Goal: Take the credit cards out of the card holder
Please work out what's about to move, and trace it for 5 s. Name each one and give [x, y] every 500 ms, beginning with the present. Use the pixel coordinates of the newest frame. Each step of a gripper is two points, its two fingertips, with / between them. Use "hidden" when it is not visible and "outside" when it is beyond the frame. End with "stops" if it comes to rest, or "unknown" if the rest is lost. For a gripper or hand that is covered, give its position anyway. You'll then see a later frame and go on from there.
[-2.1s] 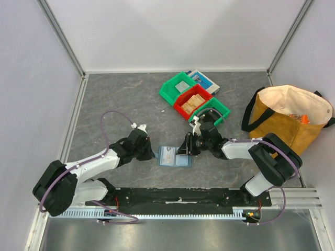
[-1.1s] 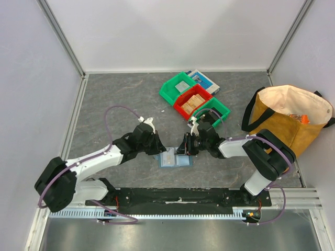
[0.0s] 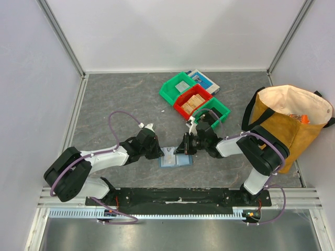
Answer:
silver credit card: [169, 156] [172, 155] [173, 155] [173, 155] [174, 155] [174, 155] [174, 155] [179, 150] [185, 141] [181, 132] [177, 129]
robot's left gripper: [163, 154]/[163, 154] [164, 154]/[164, 154] [162, 154]/[166, 153] [168, 156]/[168, 156] [168, 155]/[168, 155] [168, 155]/[168, 155] [168, 156]/[168, 156] [168, 155]/[168, 155] [161, 148]/[172, 147] [166, 138]/[174, 137] [173, 133]/[173, 133]
robot's right gripper: [174, 153]/[174, 153] [177, 152]/[177, 152] [179, 153]/[179, 153] [179, 153]/[179, 153] [180, 153]/[180, 153] [179, 148]/[180, 148] [177, 150]/[178, 150] [185, 148]/[185, 148] [190, 136]/[190, 136] [189, 126]/[189, 126] [184, 126]/[184, 126]

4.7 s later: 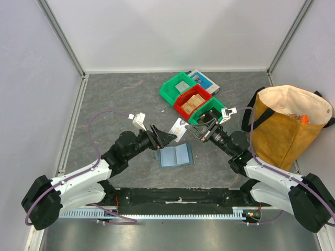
silver credit card: [178, 130] [177, 129] [173, 127] [173, 139] [172, 140] [176, 106] [179, 88] [177, 88] [175, 91] [173, 93] [173, 94]
robot's left gripper: [168, 136]/[176, 135] [173, 133]/[173, 133] [168, 130]/[168, 130] [166, 141]/[166, 141] [166, 140]/[166, 141] [135, 115]/[149, 121] [122, 113]/[137, 116] [121, 113]/[136, 116] [122, 114]/[138, 116] [141, 129]/[155, 130] [150, 155]/[162, 155]
robot's right gripper: [186, 126]/[186, 126] [184, 126]/[185, 127] [176, 129]/[184, 118] [177, 137]/[179, 123] [178, 139]/[178, 139] [182, 110]/[182, 110] [183, 83]/[183, 83] [183, 85]/[183, 85] [186, 81]/[193, 81] [180, 97]/[191, 94] [169, 149]/[181, 141]

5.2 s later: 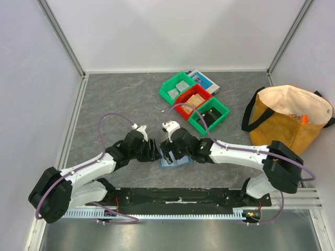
blue card holder: [175, 156] [174, 155] [172, 152] [170, 149] [166, 152] [164, 154] stops
robot's left gripper: [152, 157]/[161, 156] [155, 159]/[155, 159] [154, 160]/[154, 160] [154, 161]/[154, 161] [150, 163]/[150, 163] [141, 151]/[149, 150] [150, 143]/[159, 142] [158, 149]/[163, 147] [160, 152]/[165, 150] [161, 153]/[162, 152] [163, 153]/[163, 153]
robot's right gripper: [165, 156]/[177, 147] [163, 162]/[175, 152] [167, 159]/[174, 153] [174, 149]/[176, 148] [182, 142]/[185, 139] [171, 143]/[174, 141] [176, 152]/[176, 151] stops

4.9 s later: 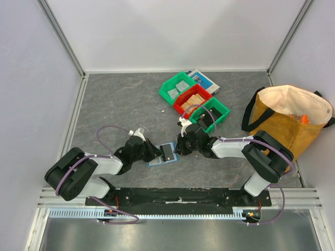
black credit card: [167, 153] [161, 154] [154, 154] [152, 149] [156, 145] [161, 151] [165, 153] [179, 136] [203, 115] [210, 114] [208, 118]
robot's left gripper: [163, 153]/[163, 153] [159, 153]/[159, 153] [151, 156]/[151, 156] [147, 149]/[147, 149] [155, 144]/[155, 144] [162, 148]/[162, 148] [162, 153]/[162, 153] [148, 129]/[157, 143] [110, 114]/[129, 116] [107, 115]/[126, 115] [108, 115]/[126, 115]
robot's right gripper: [174, 152]/[175, 152] [173, 152]/[173, 152] [174, 152]/[174, 152] [176, 147]/[179, 145] [174, 149]/[179, 139] [172, 151]/[173, 139] [170, 151]/[170, 151] [178, 135]/[178, 135] [212, 112]/[212, 112] [214, 111]/[214, 111] [211, 114]/[213, 115]

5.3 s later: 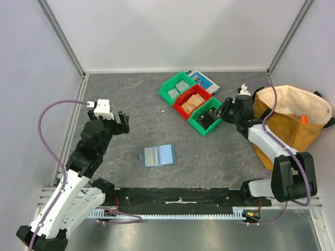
blue card holder: [159, 156] [159, 156] [160, 156] [167, 156] [171, 156] [173, 156] [172, 158] [170, 158] stops
robot's left gripper: [109, 115]/[127, 116] [122, 127]/[139, 127] [133, 147]/[147, 144] [141, 159]/[149, 157] [148, 157]/[156, 155] [155, 156]/[155, 156] [154, 161]/[154, 161] [153, 162]/[153, 162] [152, 164]/[152, 164] stops
robot's right gripper: [215, 112]/[221, 115] [179, 128]/[188, 126] [162, 156]/[166, 154] [171, 157]/[175, 155] [175, 157]/[179, 154] [174, 157]/[181, 153] [159, 161]/[172, 151] [164, 160]/[175, 152] [176, 149]/[186, 143] [164, 154]/[176, 144] [159, 163]/[169, 153]

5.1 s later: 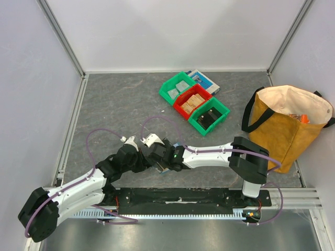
gold credit card: [163, 162] hidden hidden [169, 156] stops
robot's left gripper: [151, 165]/[151, 165] [151, 164]/[151, 164] [151, 165]/[151, 165] [148, 166]/[148, 166] [143, 163]/[144, 162] [144, 151]/[154, 149] [155, 152]/[162, 150] [157, 154]/[164, 151] [160, 157]/[165, 155] [163, 158]/[166, 157] [164, 159]/[165, 158]
robot's right gripper: [159, 164]/[169, 153] [159, 163]/[170, 152] [163, 155]/[173, 146] [174, 148]/[184, 141] [168, 153]/[176, 146] [175, 150]/[176, 149] [176, 151]/[176, 151] [174, 151]/[174, 151] [175, 154]/[175, 154] stops

